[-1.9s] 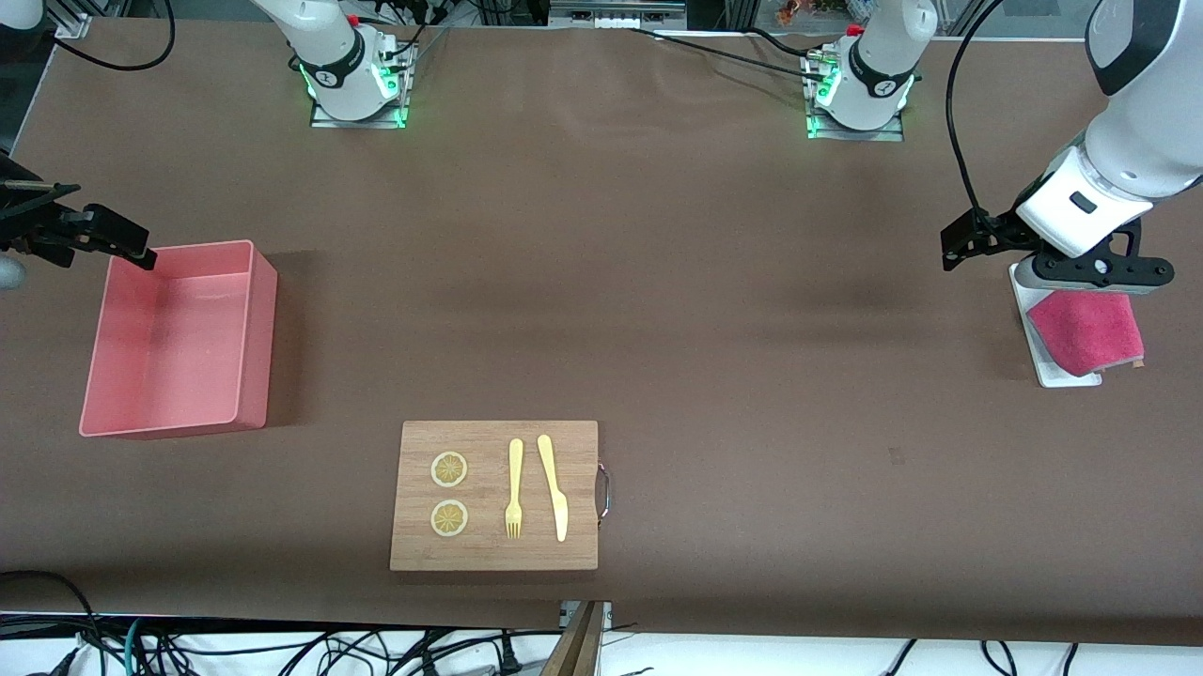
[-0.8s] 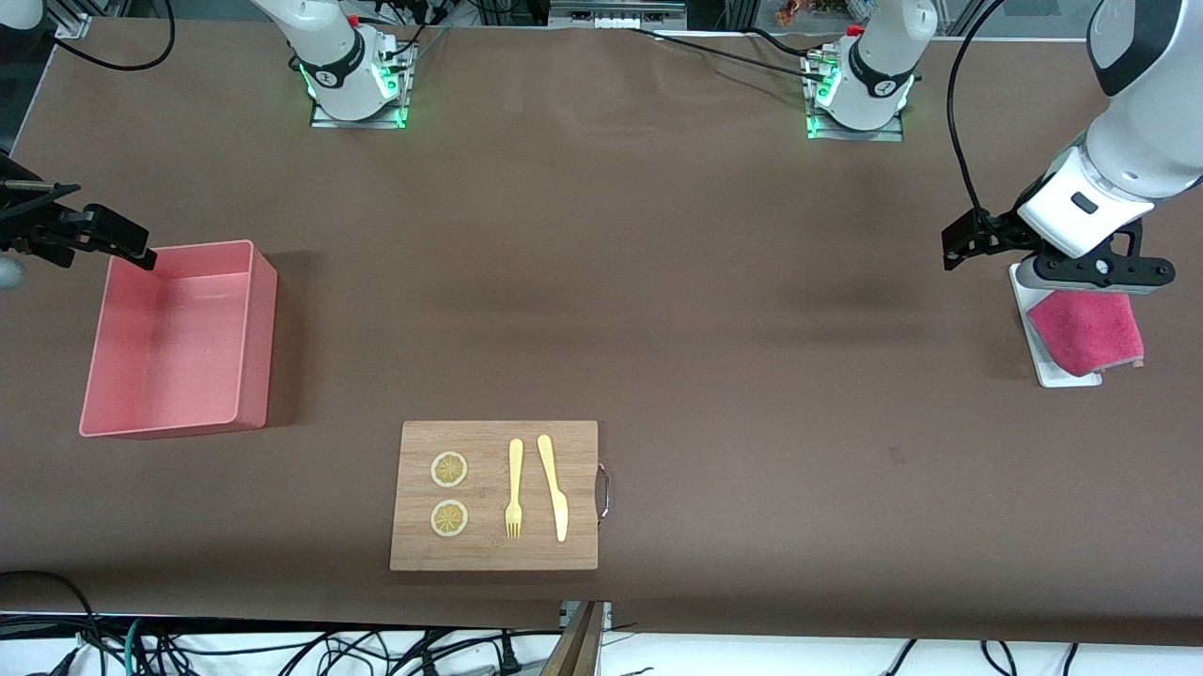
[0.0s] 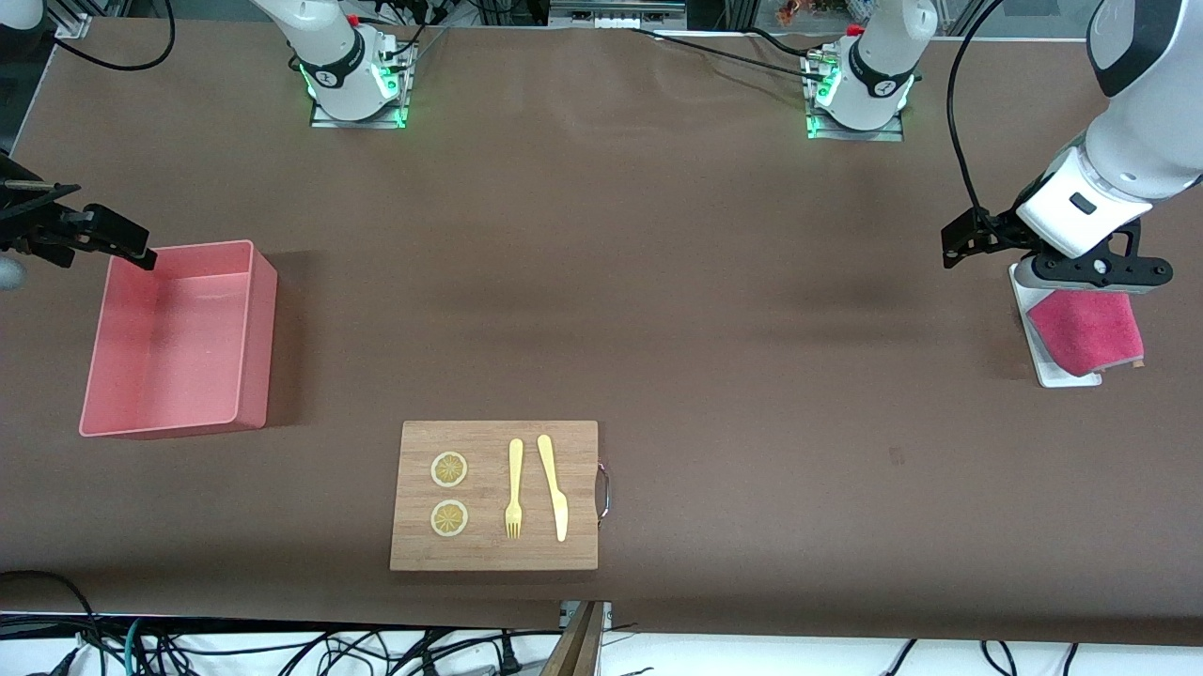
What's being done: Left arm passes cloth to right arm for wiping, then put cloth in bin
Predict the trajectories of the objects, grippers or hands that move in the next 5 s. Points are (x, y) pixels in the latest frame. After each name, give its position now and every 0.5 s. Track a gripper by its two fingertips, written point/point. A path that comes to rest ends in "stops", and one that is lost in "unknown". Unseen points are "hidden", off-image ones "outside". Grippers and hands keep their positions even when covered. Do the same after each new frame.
pink cloth: (1088, 323) (1088, 323) (1088, 323) (1088, 323) (1088, 323) (1088, 323) (1088, 323) (1089, 323) (1090, 322) (1097, 321) (1113, 321)
robot's left gripper: (947, 261)/(1019, 265) (959, 260)/(1030, 263) (1014, 254)/(1086, 275) (1118, 246)/(1182, 276) (1188, 234)/outside (1131, 250)/(1162, 289) (1098, 259)/(1120, 294) (1104, 276)/(1120, 302) (1105, 288)/(1105, 289) (1146, 298)/(1147, 299) (1194, 288)/(1194, 289)
robot's right gripper: (74, 261)/(149, 263) (74, 261)/(149, 263) (74, 261)/(150, 263) (74, 261)/(150, 263) (77, 263)/(153, 265) (93, 273)/(167, 275) (116, 286)/(186, 288) (122, 289)/(191, 292) (191, 310)/(255, 316) (291, 327)/(347, 341) (375, 346)/(424, 368)

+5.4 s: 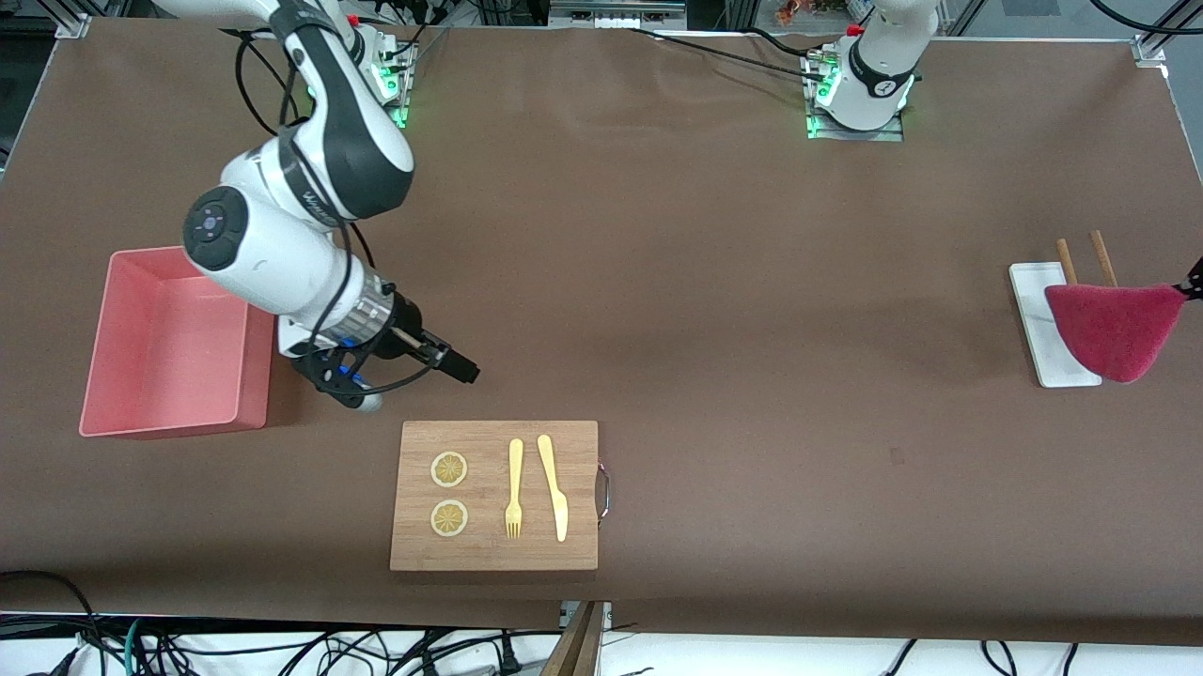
pink cloth: (1115, 327) (988, 336) (859, 343) (729, 340) (647, 335) (648, 341) (649, 347) (650, 352) (648, 355) (654, 363) (664, 349)
robot's left gripper: (1164, 296)/(1165, 297) (1032, 309)/(1033, 310) (891, 291)/(893, 292) (721, 294)/(723, 294) (655, 298)/(656, 299) (655, 300)/(656, 300) (648, 295)/(650, 296) (638, 297)/(639, 297) (630, 299)/(651, 299) (650, 304)/(707, 305) (730, 297)/(793, 296)
robot's right gripper: (430, 350)/(474, 377) (508, 359)/(544, 392) (568, 347)/(594, 386) (612, 332)/(631, 374) (623, 335)/(641, 376) (627, 353)/(644, 395) (639, 360)/(651, 387) (648, 373)/(648, 374) (647, 378)/(648, 379) (648, 380)/(649, 381) (668, 356)/(669, 356)

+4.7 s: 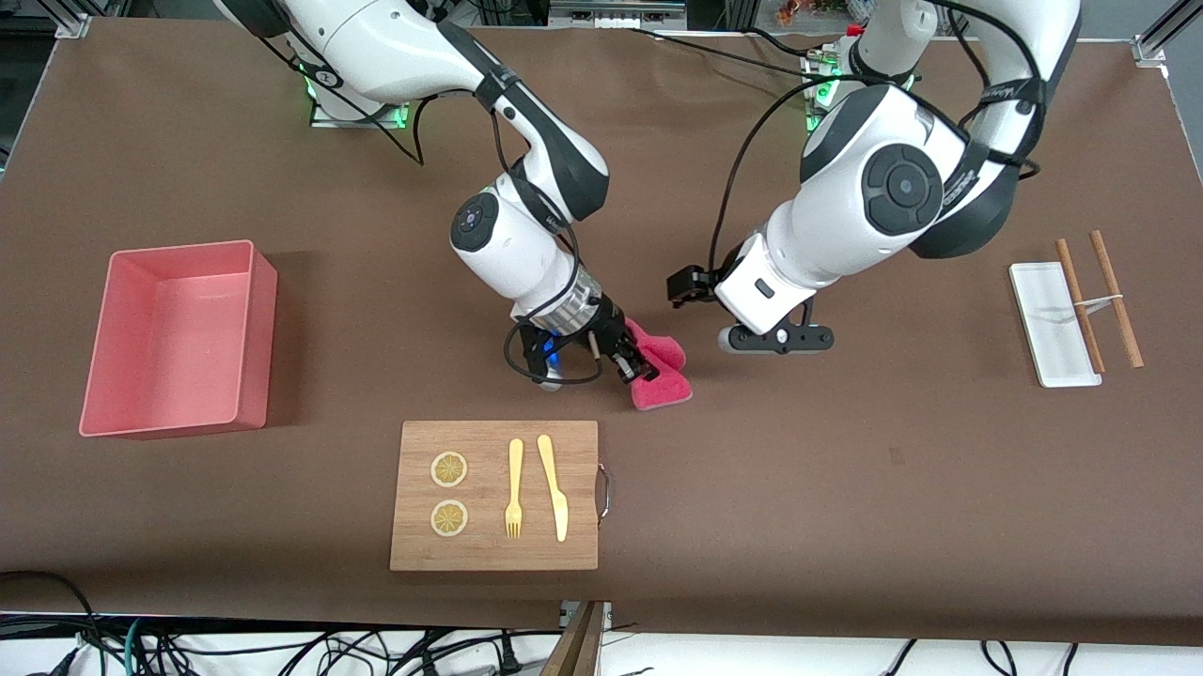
pink cloth: (656, 368) (671, 335) (646, 313) (572, 322) (473, 333) (428, 336) (504, 330) (577, 334) (594, 333) (498, 342) (388, 335)
robot's left gripper: (675, 299)/(735, 301) (778, 299)/(842, 295) (904, 315)/(968, 321) (960, 320)/(1026, 328) (960, 305)/(1033, 311) (950, 265)/(1023, 272) (947, 267)/(1019, 272) (939, 265)/(1011, 271) (938, 263)/(1010, 269) (927, 260)/(999, 268) (926, 260)/(998, 267)
robot's right gripper: (653, 376)/(653, 377) (669, 340)/(670, 341) (630, 319)/(631, 319) (532, 344)/(532, 345) (422, 351)/(423, 351) (400, 336)/(401, 337) (501, 341)/(502, 342) (576, 338)/(577, 338) (581, 345)/(582, 345) (457, 357)/(458, 358) (385, 350)/(386, 351)

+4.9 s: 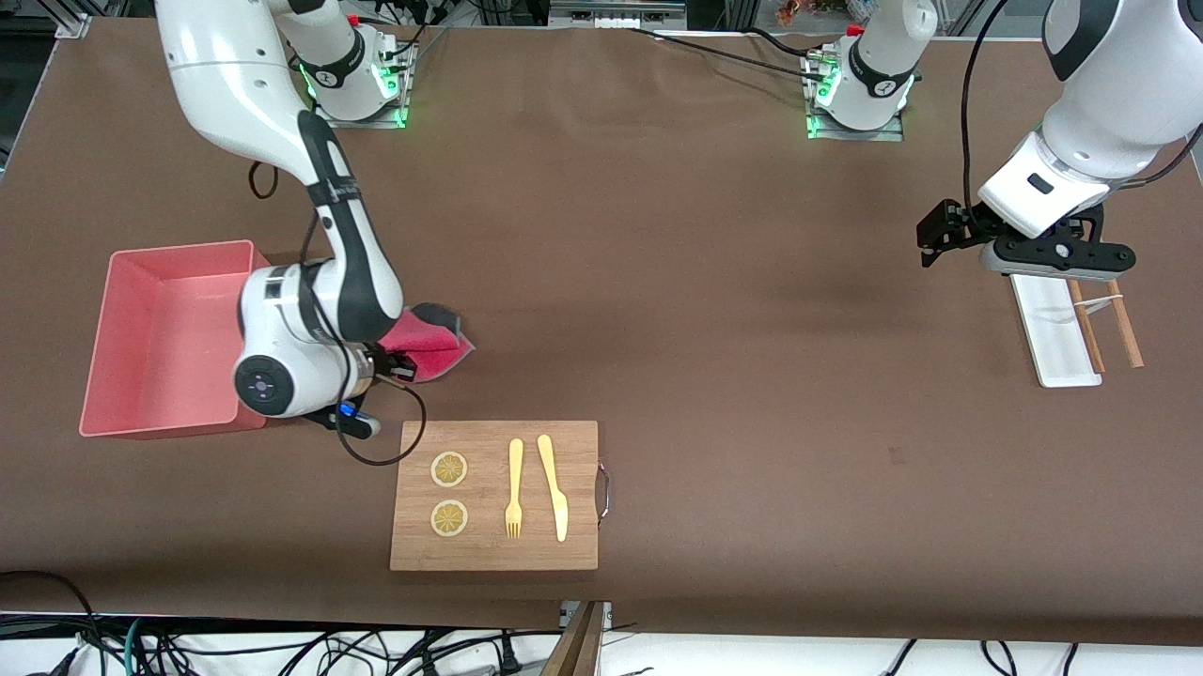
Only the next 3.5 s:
pink cloth: (425, 344) (295, 315) (166, 286) (182, 317) (197, 343) stops
robot's right gripper: (399, 354)/(400, 355) (290, 311)/(291, 312) (136, 285)/(137, 285) (147, 315)/(149, 315) (146, 340)/(173, 338) (82, 307)/(148, 301) (89, 263)/(166, 253) (64, 239)/(145, 232)

